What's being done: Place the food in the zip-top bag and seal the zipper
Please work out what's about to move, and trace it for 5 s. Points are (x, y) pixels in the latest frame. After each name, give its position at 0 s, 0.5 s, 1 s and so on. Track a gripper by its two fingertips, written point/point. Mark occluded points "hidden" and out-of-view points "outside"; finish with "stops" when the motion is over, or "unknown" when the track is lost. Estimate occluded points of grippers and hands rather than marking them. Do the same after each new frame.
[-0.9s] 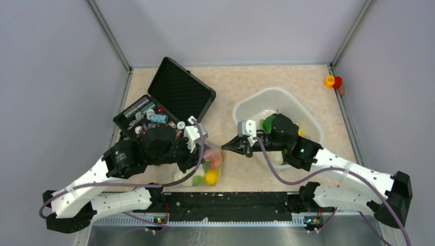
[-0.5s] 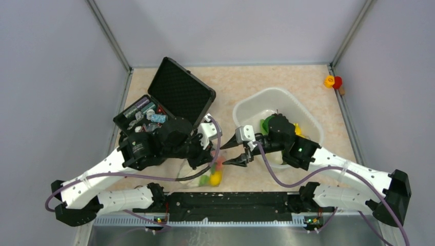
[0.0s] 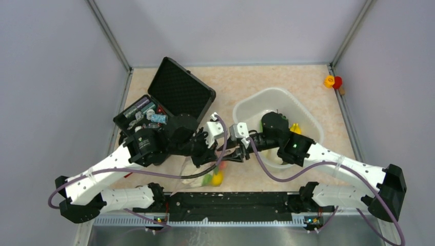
clear zip-top bag of toy food: (205, 169) (205, 168) (206, 167) (206, 165) (207, 164) (210, 161) (212, 155) (211, 150) (209, 141) (208, 134) (210, 144)
robot's left gripper: (217, 158)/(217, 159) (217, 155)/(217, 156) (203, 156)/(203, 156) (206, 153)/(206, 154) (212, 154)/(213, 154) (204, 151)/(205, 151) (187, 147)/(188, 147) (175, 139)/(182, 144) (164, 125)/(186, 135) (168, 124)/(190, 131) (170, 119)/(192, 122)
robot's right gripper: (218, 158)/(217, 151) (218, 151)/(218, 151) (219, 147)/(219, 147) (219, 154)/(219, 141) (219, 152)/(218, 146) (222, 143)/(222, 143) (229, 131)/(229, 130) (230, 125)/(230, 125) (222, 116)/(223, 116) (222, 115)/(237, 104) (224, 140)/(234, 130)

